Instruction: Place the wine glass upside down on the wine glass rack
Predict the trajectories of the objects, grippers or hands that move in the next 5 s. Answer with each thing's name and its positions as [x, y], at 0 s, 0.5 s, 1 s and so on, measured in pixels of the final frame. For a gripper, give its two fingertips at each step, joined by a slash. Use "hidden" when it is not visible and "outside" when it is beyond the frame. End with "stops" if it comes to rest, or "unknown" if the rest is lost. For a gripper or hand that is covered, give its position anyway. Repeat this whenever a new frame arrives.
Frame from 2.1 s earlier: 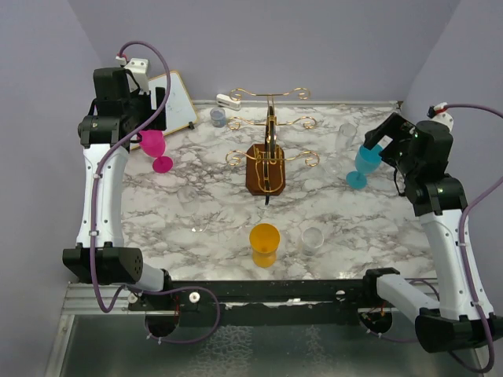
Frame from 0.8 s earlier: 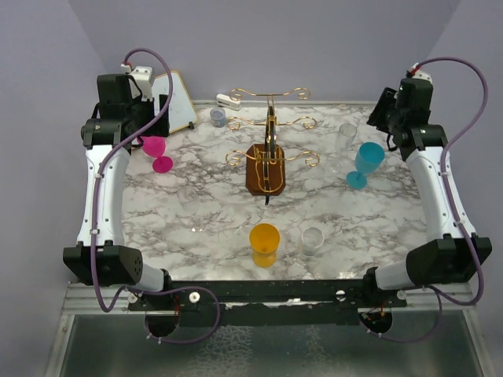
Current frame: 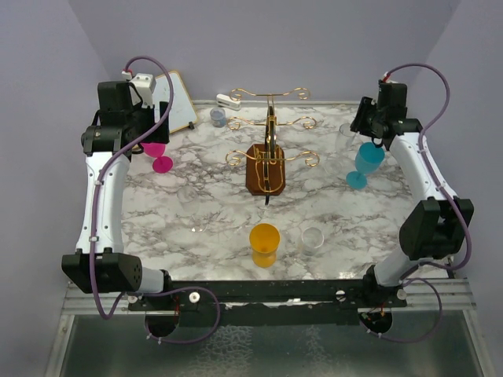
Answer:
clear champagne flute: [342, 146] [342, 146] [346, 136] [362, 106] [364, 67] [346, 55] [324, 56] [296, 65] [286, 70] [279, 72] [276, 73]
robot's left gripper: [141, 129]/[168, 131] [139, 125]/[167, 128] [140, 126]/[168, 128] [157, 103]/[182, 101] [199, 94]/[208, 83] [224, 72]/[229, 63] [251, 64]/[257, 59] [258, 45]/[263, 45] [271, 47]/[274, 49] [273, 50]/[277, 51] [275, 49]/[276, 49]
robot's right gripper: [353, 126]/[365, 129] [348, 131]/[356, 133] [353, 132]/[355, 132] [391, 94]/[393, 95] [386, 70]/[389, 70] [356, 61]/[360, 60] [323, 75]/[327, 74] [310, 87]/[314, 86] [303, 91]/[307, 90] [299, 94]/[302, 93] [294, 95]/[298, 94]

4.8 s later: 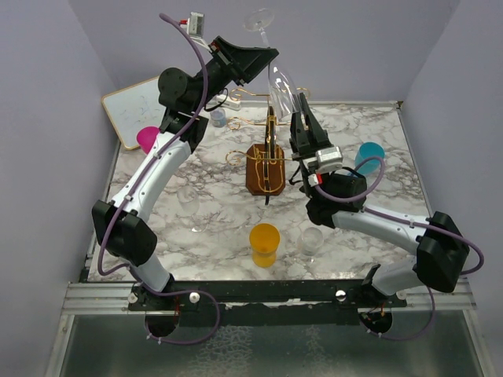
clear champagne flute: [277, 73] [275, 72] [272, 73] [263, 61] [218, 60] [199, 86] [210, 105] [225, 117] [232, 118] [240, 123] [240, 119]
robot's left gripper: [274, 49]/[276, 49] [274, 44]/[275, 44] [276, 47]/[276, 47] [262, 30]/[262, 30] [212, 23]/[213, 24] [199, 66]/[200, 67] [211, 92]/[211, 93] [231, 104]/[232, 105] [237, 104]/[237, 105] [245, 111]/[246, 112] [243, 105]/[244, 106]
robot's right gripper: [295, 95]/[299, 94] [286, 98]/[295, 95] [273, 107]/[293, 100] [268, 116]/[305, 103] [290, 130]/[334, 116] [318, 139]/[360, 121] [306, 141]/[346, 124] [310, 138]/[352, 124] [308, 139]/[349, 125] stops

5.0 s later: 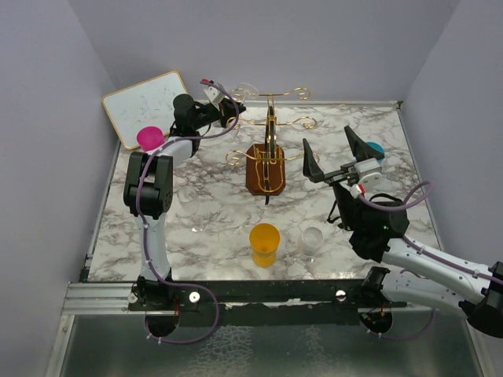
clear champagne flute: [240, 119] [237, 115] [231, 117] [227, 120] [232, 122] [235, 122] [237, 121] stops
robot's left gripper: [243, 105]/[244, 106] [237, 101]/[238, 102] [232, 104]/[233, 104] [231, 108]/[232, 108] [234, 109]/[235, 111] [235, 109]/[238, 113] [234, 105]/[239, 113] [231, 110]/[236, 119] [205, 112]/[214, 122] [176, 113]/[193, 124] [147, 135]/[165, 143]
robot's right gripper: [305, 138]/[346, 125] [306, 138]/[347, 125] [304, 138]/[344, 125] [301, 139]/[341, 126] [300, 139]/[339, 126] [300, 139]/[339, 126] [302, 137]/[342, 125] [312, 122]/[353, 114] [339, 88]/[375, 92] [347, 130]/[376, 140] [347, 145]/[375, 153]

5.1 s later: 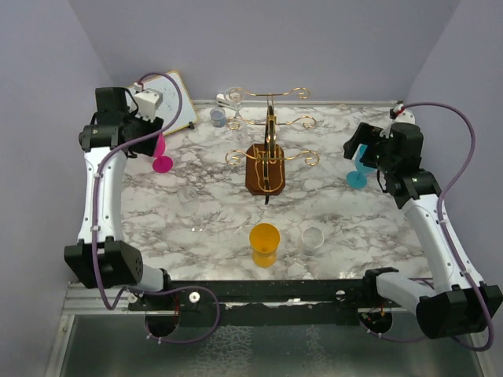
pink wine glass: [155, 147] [155, 147] [155, 147] [153, 146] [155, 107] [178, 84] [193, 84] [205, 95] stops
robot's left gripper: [140, 140]/[156, 146] [124, 131]/[137, 134] [128, 137]/[140, 138] [140, 140]/[141, 140] [135, 82]/[136, 82] [161, 92]/[162, 92] [175, 100]/[175, 100] [191, 111]/[191, 111] [194, 113]/[195, 113] stops
robot's right gripper: [346, 145]/[375, 152] [341, 145]/[369, 150] [342, 145]/[370, 149] [342, 144]/[370, 147] [370, 101]/[403, 107] [330, 108]/[346, 105] [277, 107]/[283, 98] [245, 91]/[249, 79] [223, 85]/[227, 77] [211, 83]/[213, 77] [211, 82]/[211, 80]

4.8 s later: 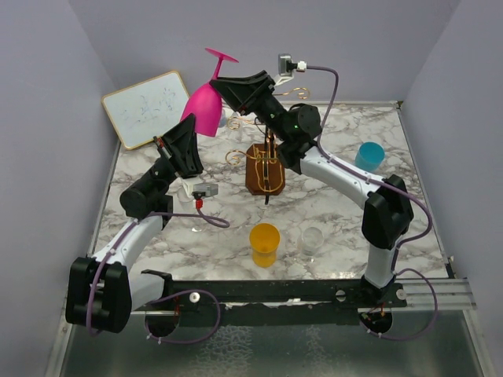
pink wine glass: [207, 96] [208, 96] [208, 97] [210, 93] [269, 63] [328, 54] [345, 82] [334, 98] [321, 109] [310, 119] [305, 121]
robot's left gripper: [196, 115]/[196, 115] [197, 115]/[197, 115] [197, 116]/[198, 116] [191, 118]/[199, 119] [173, 119]/[186, 120] [148, 79]/[165, 87] [152, 115]/[167, 122] [153, 134]/[168, 140] [152, 134]/[167, 140] [153, 139]/[170, 145] [150, 140]/[167, 146]
robot's right gripper: [210, 83]/[211, 80] [209, 82]/[208, 79] [211, 77]/[211, 76] [212, 76]/[212, 75] [265, 33]/[266, 32] [344, 33]/[347, 32] [347, 70]/[350, 70] [336, 82]/[338, 81] [320, 96]/[322, 95] [310, 106]/[312, 105] [303, 111]/[304, 111]

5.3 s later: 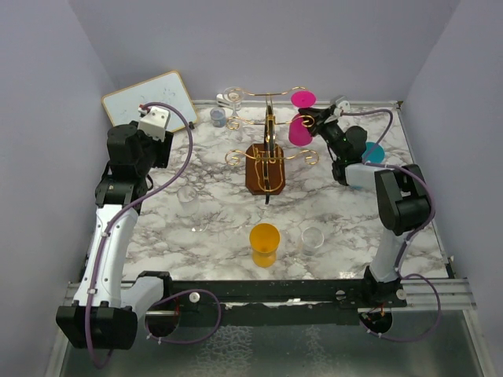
pink wine glass: [301, 120] [296, 117] [294, 121] [293, 118] [293, 113] [292, 112] [293, 110] [296, 109] [298, 109] [299, 112] [297, 114]
robot's right gripper: [299, 109]/[301, 108] [295, 106]/[297, 105] [294, 111]/[295, 110] [294, 108]/[295, 107] [292, 104]/[293, 103] [290, 101]/[291, 100] [293, 98]/[294, 97] [295, 96]/[296, 95] [299, 97]/[301, 96] [299, 100]/[301, 99] [295, 104]/[297, 102]

